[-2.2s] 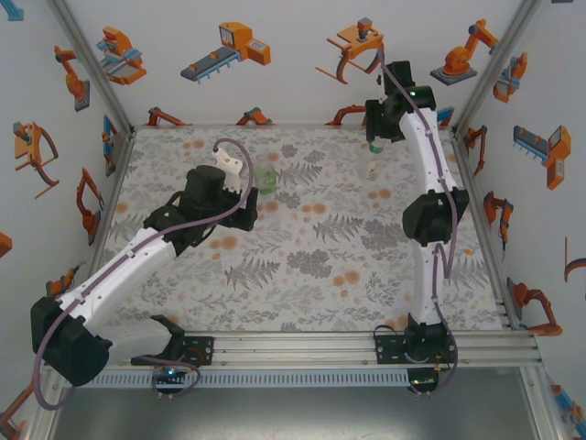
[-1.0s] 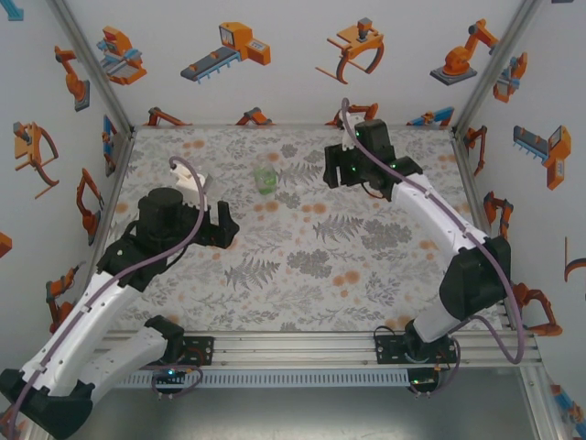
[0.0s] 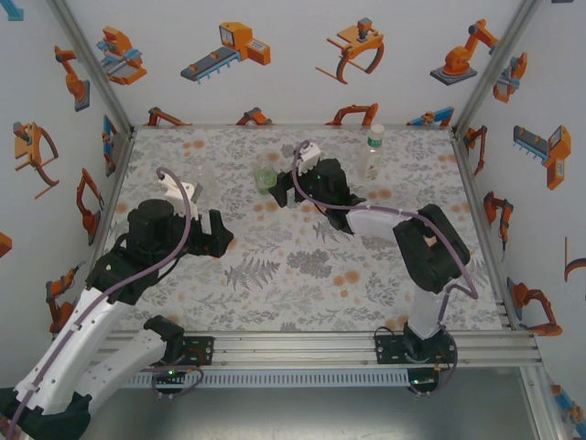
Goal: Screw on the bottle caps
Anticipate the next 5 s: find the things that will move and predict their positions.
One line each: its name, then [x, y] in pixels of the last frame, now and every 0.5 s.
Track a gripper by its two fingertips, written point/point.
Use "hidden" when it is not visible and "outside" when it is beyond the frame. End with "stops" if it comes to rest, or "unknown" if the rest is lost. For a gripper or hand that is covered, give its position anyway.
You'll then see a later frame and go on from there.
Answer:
clear bottle with green label: [265, 176] [265, 176] [265, 176] [265, 176] [267, 175] [275, 176] [296, 196] [310, 203] [306, 189] [301, 182] [300, 181]
robot's left gripper: [202, 212]/[228, 218] [204, 213]/[231, 219] [204, 213]/[231, 219] [203, 212]/[231, 219] [203, 211]/[230, 218] [219, 204]/[243, 213] [246, 189]/[262, 207] [276, 181]/[283, 211] [301, 180]/[299, 209] [309, 184]/[304, 209] [309, 188]/[305, 207]
robot's right gripper: [271, 177]/[293, 165] [254, 169]/[279, 157] [250, 162]/[272, 151] [252, 162]/[267, 155] [251, 162]/[265, 155] [258, 161]/[271, 151] [278, 183]/[289, 168] [292, 202]/[298, 182] [289, 186]/[293, 166] [284, 178]/[287, 158] [284, 180]/[287, 160]

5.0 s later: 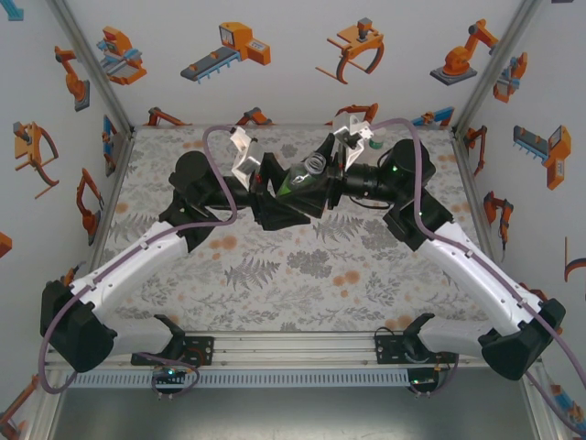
clear bottle with green label: [300, 181] [291, 181] [282, 181] [269, 179] [269, 182] [270, 183] [270, 184] [271, 186] [272, 187] [278, 183] [280, 176]
robot's left gripper: [309, 188]/[305, 207] [303, 186]/[303, 205] [280, 181]/[290, 196] [268, 180]/[279, 192] [268, 183]/[279, 195] [268, 186]/[279, 197] [268, 186]/[279, 197] [269, 188]/[280, 199] [270, 191]/[281, 202] [275, 189]/[286, 199] [280, 181]/[290, 189]
robot's right gripper: [284, 180]/[287, 160] [291, 179]/[302, 149] [323, 146]/[345, 133] [370, 164]/[382, 169] [377, 184]/[382, 188] [378, 185]/[383, 189] [375, 178]/[381, 182] [372, 181]/[377, 185] [375, 192]/[376, 193] [367, 216]/[367, 216] [333, 241]/[333, 241]

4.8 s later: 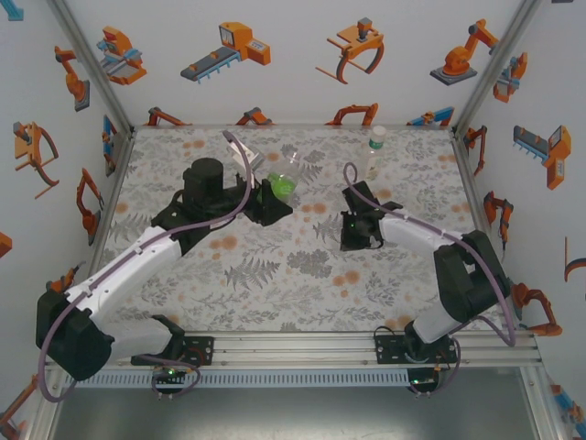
clear bottle with green label: [284, 178] [275, 174] [267, 170] [263, 171] [260, 173] [258, 174] [257, 174] [255, 175] [254, 176] stops
robot's left gripper: [280, 186]/[291, 194] [270, 175]/[281, 183] [266, 177]/[277, 184] [260, 178]/[272, 185] [258, 179]/[271, 186] [257, 179]/[270, 186] [256, 179]/[269, 186] [253, 180]/[267, 186] [252, 181]/[266, 187] [250, 181]/[264, 187] [247, 181]/[261, 187]
robot's right gripper: [344, 235]/[344, 235] [325, 251]/[326, 251] [322, 245]/[328, 245] [316, 247]/[328, 247] [314, 250]/[326, 250] [314, 252]/[325, 252] [309, 250]/[314, 250] [308, 246]/[314, 249] [318, 245]/[327, 250] [319, 235]/[329, 239] [304, 237]/[318, 238]

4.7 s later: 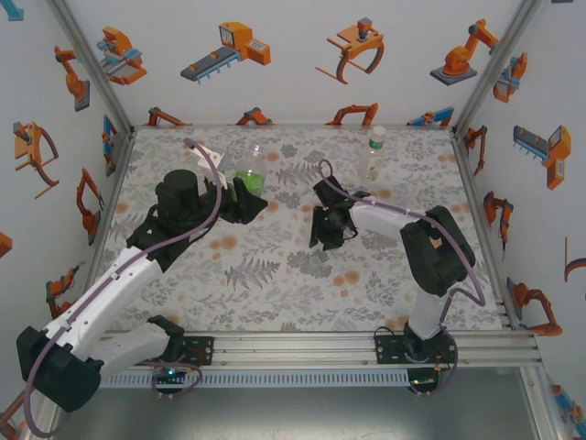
clear bottle with green label: [251, 176] [250, 178] [249, 180] [249, 181] [249, 181] [249, 181] [260, 192] [267, 205] [273, 215] [275, 218] [275, 220]
white bottle cap: [314, 262] [314, 262] [314, 262] [314, 262] [314, 262] [314, 262] [313, 259] hidden hidden [318, 213] [317, 215]
robot's left gripper: [249, 182]/[263, 187] [247, 181]/[261, 187] [247, 186]/[261, 191] [247, 187]/[261, 192] [247, 187]/[260, 191] [247, 187]/[261, 192] [258, 194]/[269, 204] [264, 203]/[271, 220] [274, 213]/[277, 234] stops
robot's right gripper: [312, 233]/[324, 235] [304, 241]/[318, 241] [304, 249]/[316, 248] [305, 249]/[316, 248] [305, 250]/[317, 248] [306, 250]/[316, 249] [305, 234]/[316, 233] [317, 200]/[328, 198] [313, 198]/[321, 191] [311, 209]/[314, 196] [312, 216]/[312, 200]

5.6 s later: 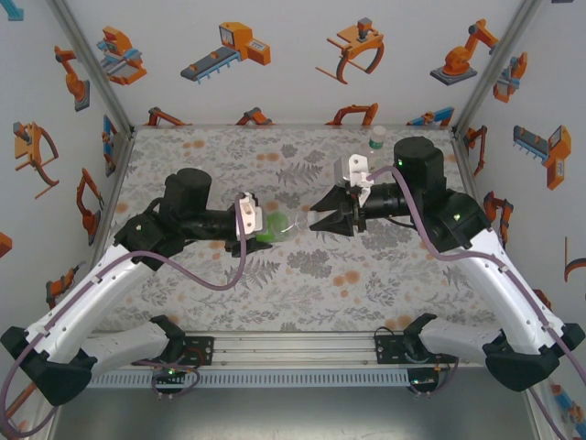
clear bottle with green label: [278, 226] [279, 228] [280, 229] [282, 229] [284, 229] [284, 229] [286, 229] [287, 228] [286, 226] [285, 226] [287, 210]
white bottle cap: [312, 218] [310, 220] [309, 221] [311, 221] [313, 222] [313, 221] [314, 221] [315, 220] [313, 217] [312, 217] [312, 195]
robot's left gripper: [278, 219]/[278, 242] [279, 220]/[279, 243] [281, 222]/[281, 245] [284, 221]/[283, 244] [285, 222]/[285, 245] [288, 222]/[287, 245] [290, 224]/[288, 247] [292, 223]/[290, 246] [291, 221]/[289, 244] [290, 220]/[288, 244] [288, 207]/[291, 229]
robot's right gripper: [308, 218]/[307, 203] [306, 221]/[305, 205] [305, 222]/[304, 206] [309, 224]/[309, 208] [310, 225]/[309, 209] [313, 226]/[312, 209] [313, 228]/[311, 210] [315, 225]/[314, 207] [315, 220]/[315, 202] [315, 219]/[315, 201] [316, 183]/[322, 174]

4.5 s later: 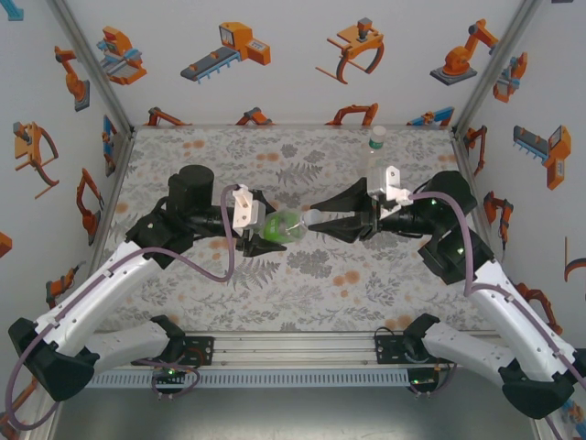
clear bottle with green label: [285, 226] [287, 210] [285, 205] [289, 200] [289, 194] [288, 192] [290, 192] [291, 191] [294, 191] [298, 190] [299, 190]
white bottle cap: [312, 217] [312, 195] [310, 189] [315, 177] hidden hidden hidden hidden hidden [320, 175] [319, 176]
robot's left gripper: [290, 220]/[288, 244] [288, 207]/[291, 228] [285, 202]/[290, 222] [289, 197]/[295, 218] [290, 192]/[297, 211] [289, 190]/[297, 209] [290, 189]/[298, 208] [289, 186]/[298, 205] [294, 187]/[301, 207] [300, 184]/[306, 205] [300, 184]/[307, 205]
robot's right gripper: [315, 219]/[315, 201] [316, 182]/[322, 174] [323, 168]/[329, 172] [330, 157]/[335, 162] [330, 151]/[336, 156] [326, 149]/[332, 155] [328, 151]/[334, 156] [329, 154]/[336, 162] [328, 155]/[336, 162] [327, 151]/[337, 157] [322, 154]/[336, 161]

